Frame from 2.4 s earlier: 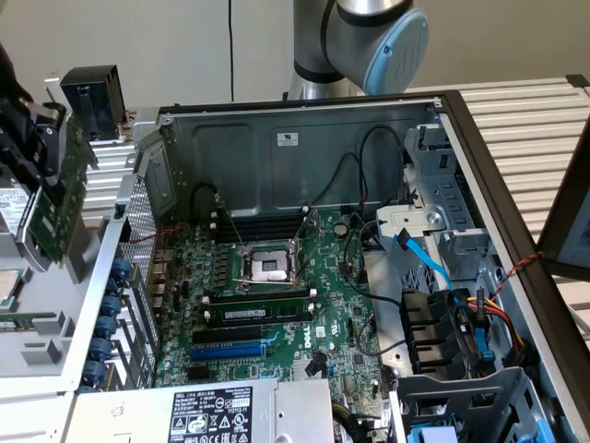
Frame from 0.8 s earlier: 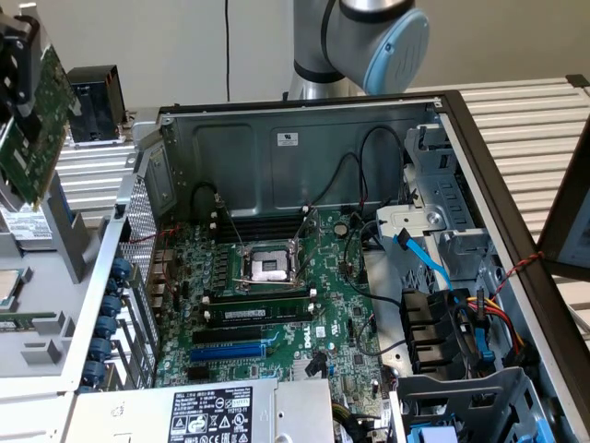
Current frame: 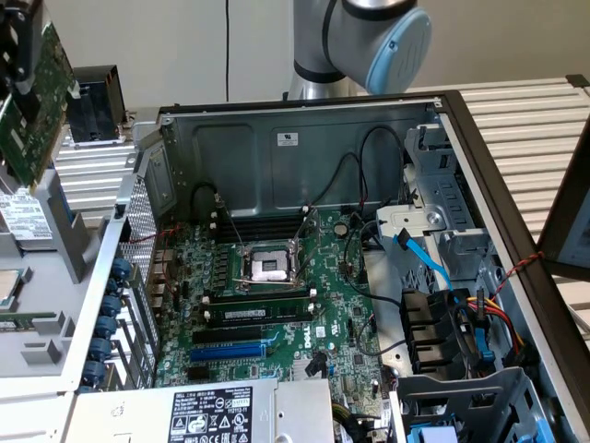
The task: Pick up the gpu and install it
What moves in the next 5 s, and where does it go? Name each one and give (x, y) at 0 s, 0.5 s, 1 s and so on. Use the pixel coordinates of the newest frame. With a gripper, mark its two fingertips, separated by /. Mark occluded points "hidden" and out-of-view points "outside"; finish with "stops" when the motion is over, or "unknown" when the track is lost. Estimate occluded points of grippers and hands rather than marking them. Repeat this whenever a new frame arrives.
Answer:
green graphics card with black fan: (30, 107) (39, 92) (48, 77) (57, 63) (67, 50) (81, 48) (96, 45) (110, 44) (124, 43) (137, 43) (150, 42)
black two-finger gripper: (13, 119)/(30, 120) (23, 101)/(41, 102) (33, 84)/(51, 84) (43, 66)/(61, 66) (55, 51)/(72, 51) (70, 48)/(87, 47) (85, 45)/(103, 44) (100, 43)/(118, 42) (115, 42)/(133, 41) (130, 41)/(148, 40) (143, 40)/(161, 40)

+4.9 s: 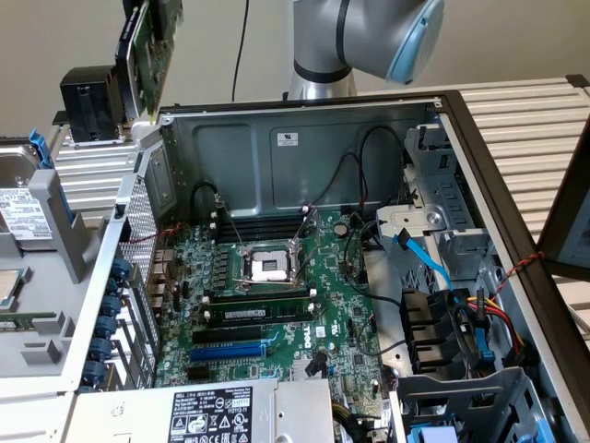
green graphics card with black fan: (148, 42) (155, 42) (175, 40) (198, 40) (220, 41) (232, 45) (243, 49) (253, 53) (263, 57) (267, 60) (267, 62)
black two-finger gripper: (142, 41)/(159, 40) (148, 40)/(166, 39) (168, 39)/(186, 38) (191, 39)/(209, 38) (211, 40)/(229, 39) (223, 44)/(242, 44) (233, 49)/(253, 48) (243, 54)/(264, 53) (253, 58)/(275, 58) (257, 61)/(279, 61) (256, 64)/(279, 63)

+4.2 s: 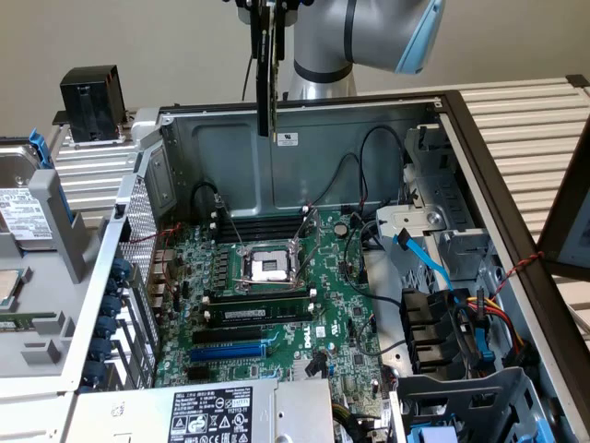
green graphics card with black fan: (267, 59) (267, 61) (267, 63) (267, 64) (266, 66) (264, 69) (262, 71) (260, 73) (258, 75) (255, 77) (253, 79)
black two-finger gripper: (257, 60)/(279, 60) (257, 62)/(279, 62) (256, 65)/(279, 64) (255, 67)/(278, 66) (254, 71)/(277, 69) (253, 75)/(275, 71) (251, 79)/(274, 74) (249, 82)/(271, 77) (247, 86)/(268, 79) (245, 89)/(265, 82) (243, 93)/(262, 85)

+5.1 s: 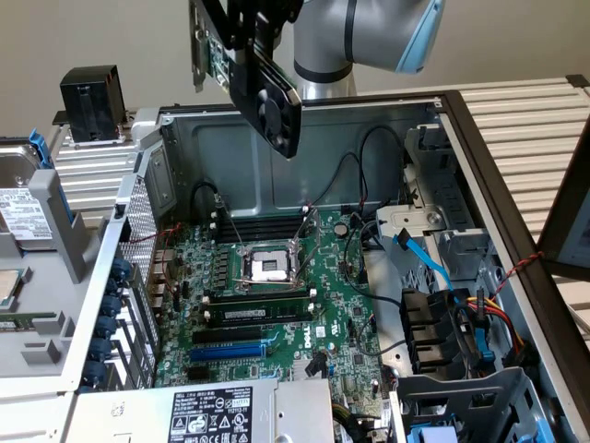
green graphics card with black fan: (253, 79) (254, 82) (256, 85) (257, 86) (258, 89) (258, 91) (257, 94) (258, 98) (259, 101) (261, 105) (261, 109)
black two-finger gripper: (242, 93)/(262, 86) (246, 96)/(264, 89) (250, 99)/(266, 91) (253, 102)/(267, 94) (256, 105)/(267, 96) (259, 107)/(268, 97) (262, 109)/(269, 99) (266, 112)/(270, 102) (270, 114)/(272, 104) (274, 117)/(273, 107) (276, 120)/(275, 110)

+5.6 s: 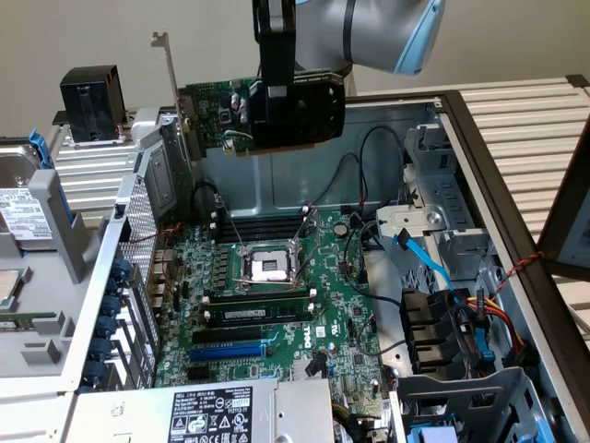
green graphics card with black fan: (261, 114) (260, 120) (260, 126) (259, 131) (258, 136) (257, 141) (254, 146) (252, 150) (250, 155) (247, 162) (245, 170)
black two-finger gripper: (277, 124)/(276, 113) (277, 128)/(275, 118) (276, 133)/(274, 123) (276, 139)/(274, 128) (276, 144)/(274, 134) (274, 149)/(272, 139) (271, 154)/(270, 144) (268, 159)/(267, 149) (266, 164)/(265, 154) (263, 170)/(262, 160) (261, 177)/(260, 167)

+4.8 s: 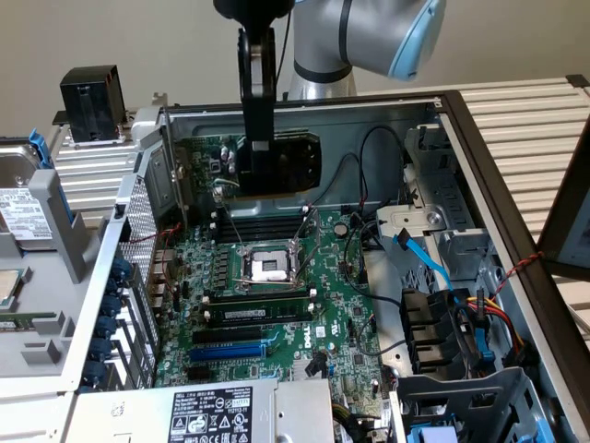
green graphics card with black fan: (245, 166) (246, 175) (243, 183) (239, 192) (236, 203) (235, 219) (234, 236) (228, 247) (225, 257) (223, 266) (222, 271)
black two-finger gripper: (261, 174)/(260, 164) (260, 182)/(259, 172) (257, 190)/(256, 180) (252, 199)/(251, 189) (249, 211)/(248, 201) (248, 227)/(247, 217) (246, 244)/(245, 234) (240, 255)/(240, 245) (237, 265)/(237, 255) (234, 274)/(234, 264) (233, 280)/(233, 269)

